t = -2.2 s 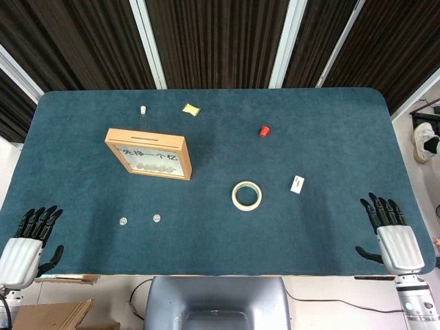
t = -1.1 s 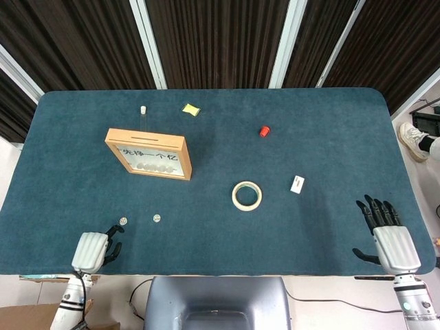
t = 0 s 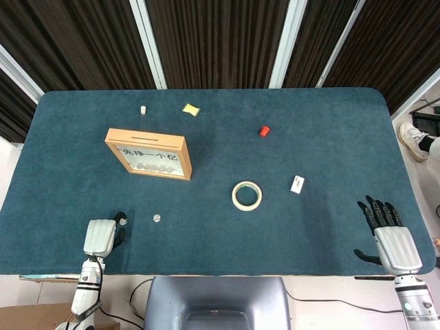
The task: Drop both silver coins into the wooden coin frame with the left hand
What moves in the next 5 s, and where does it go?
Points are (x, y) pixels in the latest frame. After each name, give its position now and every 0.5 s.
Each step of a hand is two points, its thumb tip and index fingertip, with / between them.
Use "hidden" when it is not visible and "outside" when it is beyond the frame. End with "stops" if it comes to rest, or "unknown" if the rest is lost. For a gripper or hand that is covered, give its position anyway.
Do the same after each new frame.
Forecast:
silver coin: (123, 221) (123, 221) (123, 221) (122, 221) (121, 222) (120, 222) (120, 221) (119, 217) (110, 173) (134, 140) (146, 135)
left robot hand: (124, 229)/(126, 218) (123, 228)/(124, 219) (122, 227)/(124, 219) (121, 226)/(124, 219) (121, 224)/(123, 220) (121, 224)/(122, 220) (121, 223)/(121, 219) (120, 219)/(120, 216) (111, 175)/(110, 171) (134, 142)/(134, 138) (146, 137)/(146, 133)

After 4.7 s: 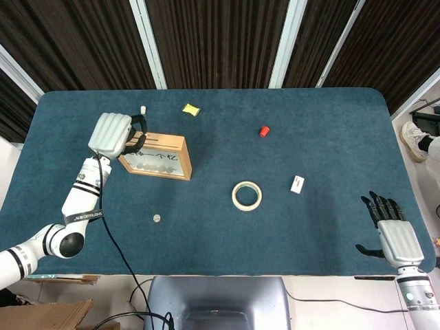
left robot hand: (144, 136)/(144, 132) (147, 138)/(148, 133) (147, 139)/(148, 136) (146, 141)/(151, 128) (140, 159)/(145, 141) (126, 224)/(132, 205) (144, 234)/(150, 219) (155, 229)/(159, 215) (154, 228)/(159, 216) stops
right robot hand: (356, 245)/(362, 197) (357, 244)/(362, 196) (357, 244)/(363, 195) (357, 244)/(363, 195) (355, 245)/(361, 197) (350, 248)/(353, 200) (351, 247)/(355, 199) stops

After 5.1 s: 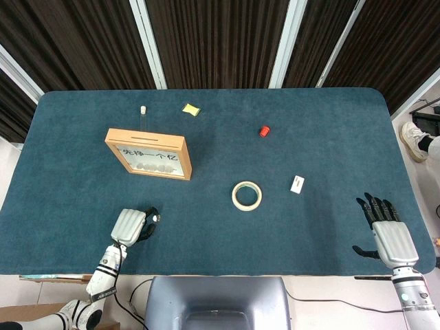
silver coin: (156, 218) (156, 217) (154, 219) (154, 218) (148, 208) (134, 183) (128, 151) (133, 132) (139, 137) stops
left robot hand: (153, 225)/(158, 217) (153, 223)/(157, 215) (153, 222)/(155, 215) (153, 221)/(154, 215) (147, 210)/(148, 206) (133, 185)/(134, 181) (128, 153)/(129, 149) (133, 134)/(134, 130) (138, 138)/(139, 135) stops

